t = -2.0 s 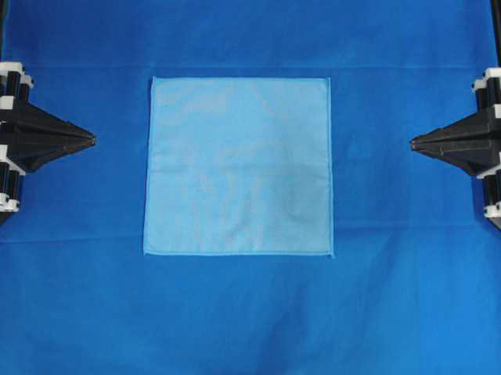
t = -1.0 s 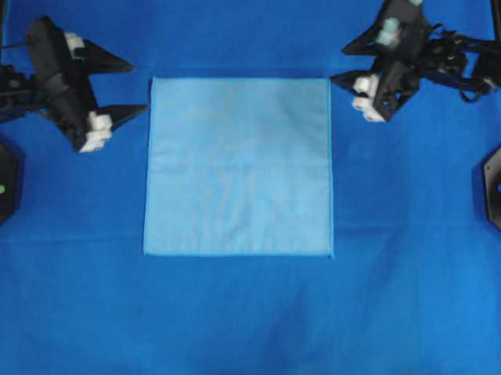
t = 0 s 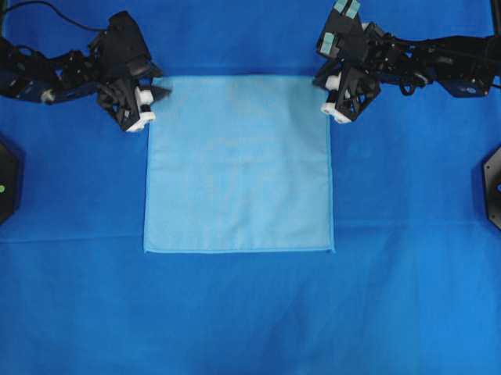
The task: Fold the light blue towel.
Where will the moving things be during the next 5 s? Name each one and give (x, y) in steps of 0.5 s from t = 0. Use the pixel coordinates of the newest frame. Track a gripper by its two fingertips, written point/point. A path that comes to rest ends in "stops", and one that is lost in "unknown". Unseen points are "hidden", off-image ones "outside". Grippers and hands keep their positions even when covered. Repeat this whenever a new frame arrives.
light blue towel: (240, 164) (239, 160) (239, 165) (239, 185) (239, 197) (239, 203) stops
robot's left gripper: (161, 68)/(171, 91) (163, 79)/(165, 85) (164, 77)/(166, 83) (166, 141)/(166, 148) (164, 194)/(163, 201) (160, 231)/(158, 237) (168, 205)/(155, 252) (165, 167)/(158, 210) (169, 155)/(166, 196) (166, 151)/(165, 186) (162, 166)/(161, 172)
robot's right gripper: (315, 88)/(326, 66) (318, 83)/(324, 71) (317, 75)/(323, 63) (317, 131)/(321, 117) (320, 195)/(322, 180) (323, 225)/(324, 210) (318, 239)/(321, 199) (312, 189)/(321, 145) (316, 174)/(328, 134) (316, 175)/(327, 137) (319, 163)/(322, 150)

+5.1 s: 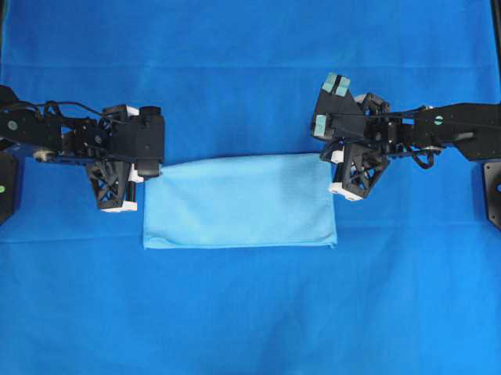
light blue towel: (240, 202) (241, 174) (238, 158) (270, 139) (290, 137) (301, 140) (335, 143) (343, 145) (317, 153) (302, 163) (294, 168)
robot's left gripper: (161, 165)/(161, 171) (160, 152)/(161, 159) (151, 146)/(152, 153) (211, 176)/(210, 183) (286, 217)/(285, 225) (306, 220)/(305, 228) (364, 227)/(363, 235) (369, 231)/(368, 239) (300, 238)/(299, 245) (276, 240)/(275, 248) (284, 226)/(276, 277)
robot's right gripper: (319, 162)/(323, 150) (320, 143)/(324, 129) (324, 131)/(329, 117) (328, 66)/(335, 52) (297, 37)/(304, 22) (285, 31)/(292, 16) (329, 37)/(336, 23) (346, 39)/(354, 25) (295, 53)/(301, 39) (280, 59)/(286, 46) (268, 81)/(284, 38)

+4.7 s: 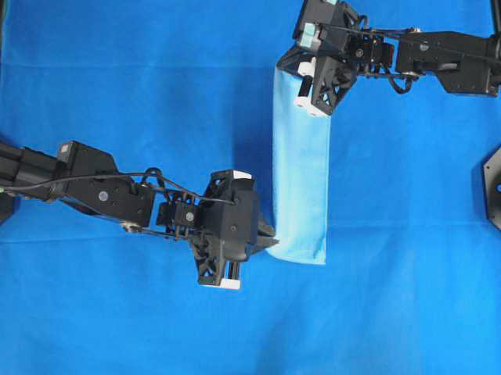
light blue towel: (301, 166) (289, 169) (283, 171) (283, 171) (283, 171) (283, 171) (282, 171) (281, 168) (281, 161) (280, 155) (279, 163)
robot's left gripper: (279, 242)/(278, 252) (278, 221)/(269, 275) (226, 182)/(217, 239) (160, 125)/(159, 179) (164, 112)/(166, 166) (220, 63)/(232, 111) (247, 58)/(262, 98) (248, 66)/(257, 91) (254, 75)/(256, 81) (256, 53)/(258, 59) (250, 87)/(252, 94)
robot's right gripper: (277, 69)/(283, 52) (269, 84)/(283, 42) (311, 91)/(327, 46) (359, 121)/(372, 77) (357, 119)/(370, 76) (331, 93)/(349, 55) (315, 97)/(333, 63) (312, 97)/(326, 70) (319, 91)/(326, 79) (324, 74)/(331, 62) (323, 103)/(329, 89)

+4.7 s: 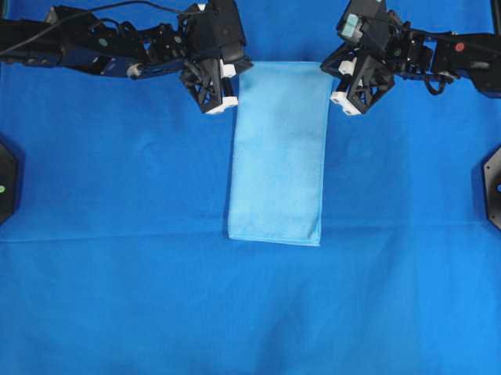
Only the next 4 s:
light blue towel: (279, 152) (279, 170) (278, 188) (277, 195) stops
robot's left gripper: (254, 58)/(256, 64) (245, 135)/(245, 142) (229, 209)/(228, 216) (233, 212)/(232, 219) (238, 195)/(229, 244) (220, 184)/(211, 236) (161, 157)/(150, 217) (91, 143)/(80, 201) (78, 149)/(68, 204)
robot's right gripper: (324, 72)/(332, 60) (324, 143)/(329, 128) (324, 199)/(328, 184) (321, 205)/(325, 190) (315, 225)/(325, 184) (313, 242)/(320, 195) (359, 208)/(362, 154) (426, 190)/(425, 136) (427, 191)/(425, 141)

